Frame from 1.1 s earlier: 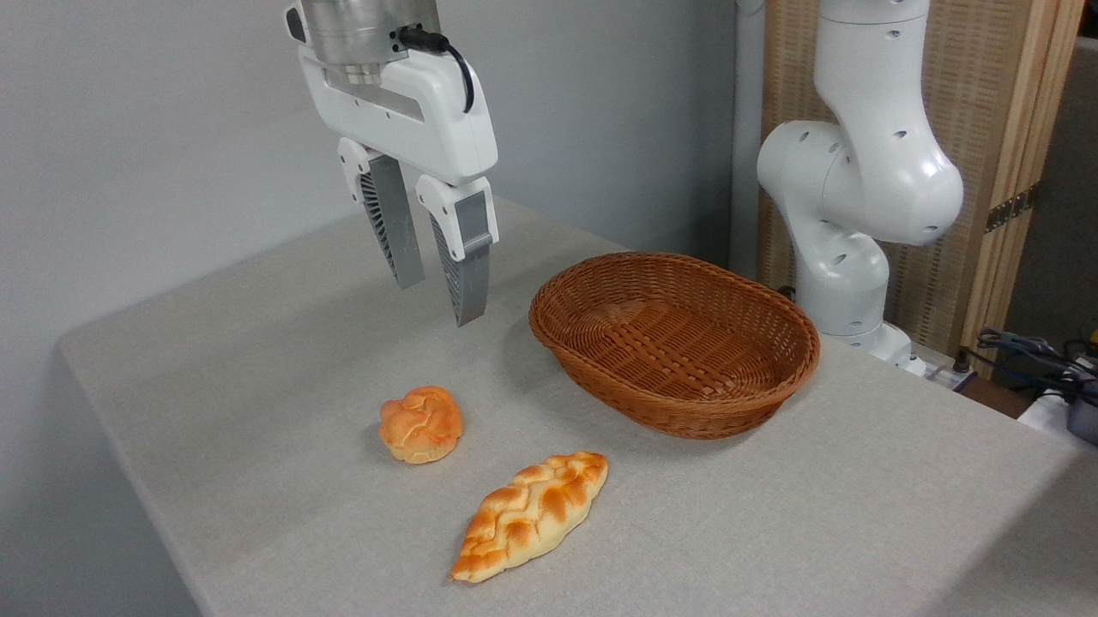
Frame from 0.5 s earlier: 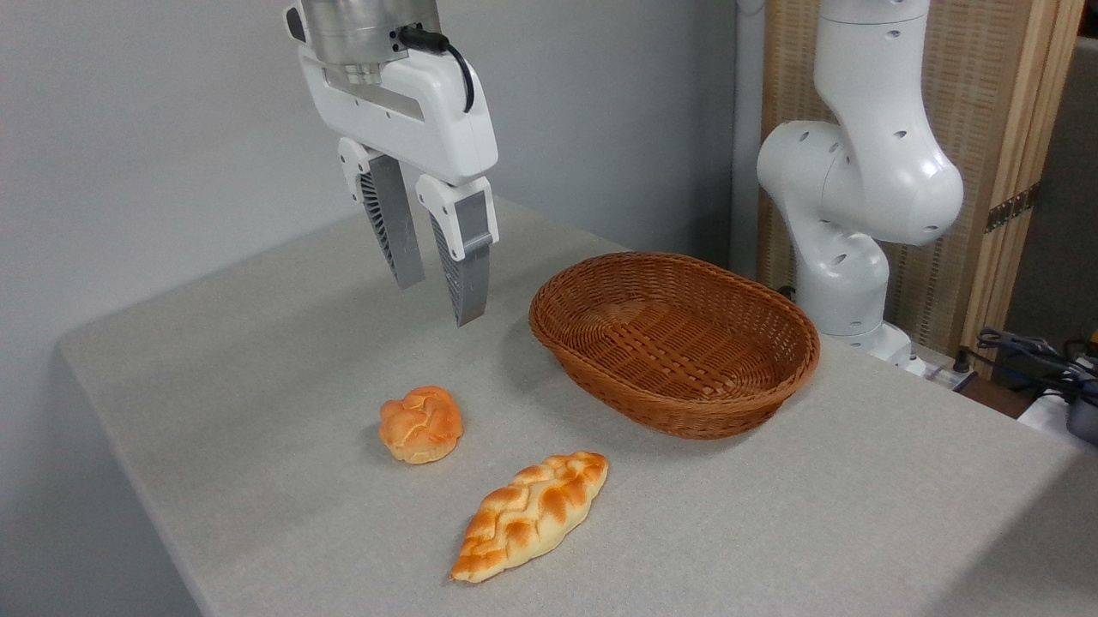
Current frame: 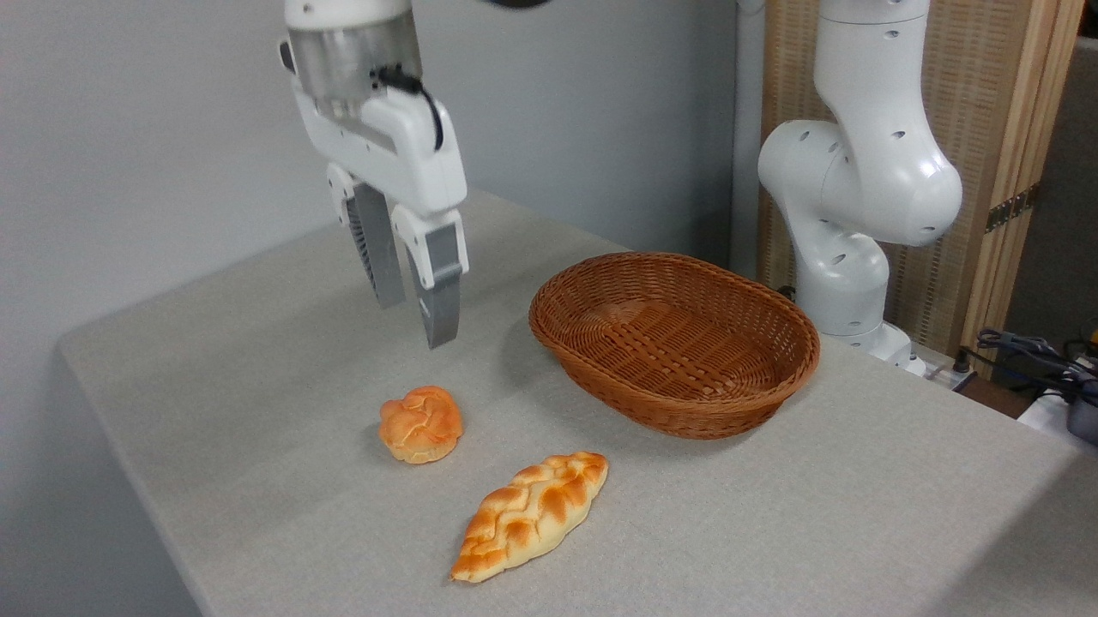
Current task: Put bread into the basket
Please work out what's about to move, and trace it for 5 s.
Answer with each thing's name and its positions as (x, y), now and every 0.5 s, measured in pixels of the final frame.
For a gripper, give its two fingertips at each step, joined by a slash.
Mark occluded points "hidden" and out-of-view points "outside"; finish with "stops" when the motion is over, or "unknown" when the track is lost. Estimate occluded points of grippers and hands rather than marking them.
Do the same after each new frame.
round bread roll: (420, 425) (420, 425) (420, 425) (420, 425) (420, 427) (420, 425) (442, 397) (568, 290) (605, 285) (604, 304) (609, 308)
robot gripper: (443, 343)/(391, 305) (425, 405)/(388, 363) (430, 419)/(397, 377) (433, 432)/(405, 390) (430, 440)/(408, 400) (424, 436)/(414, 402) (444, 395)/(439, 385) (569, 286)/(561, 278) (602, 283)/(598, 275) (597, 307)/(596, 289) (590, 302)/(579, 270)

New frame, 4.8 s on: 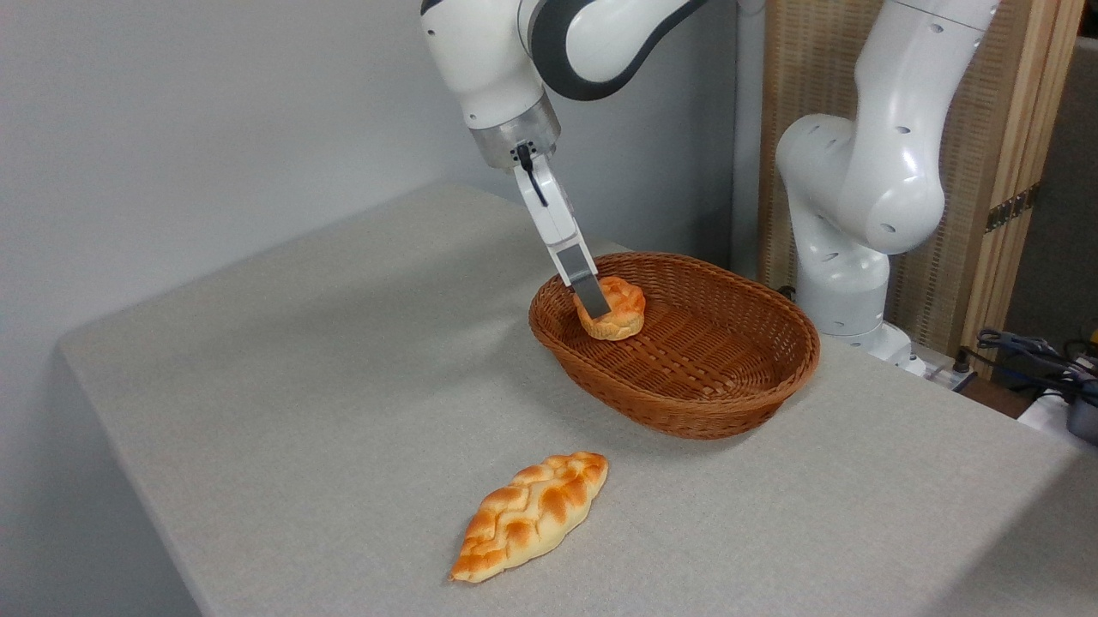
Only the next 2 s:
robot gripper: (600, 315)/(599, 286) (560, 289)/(533, 254) (478, 294)/(426, 260) (475, 309)/(421, 276) (472, 324)/(415, 291)

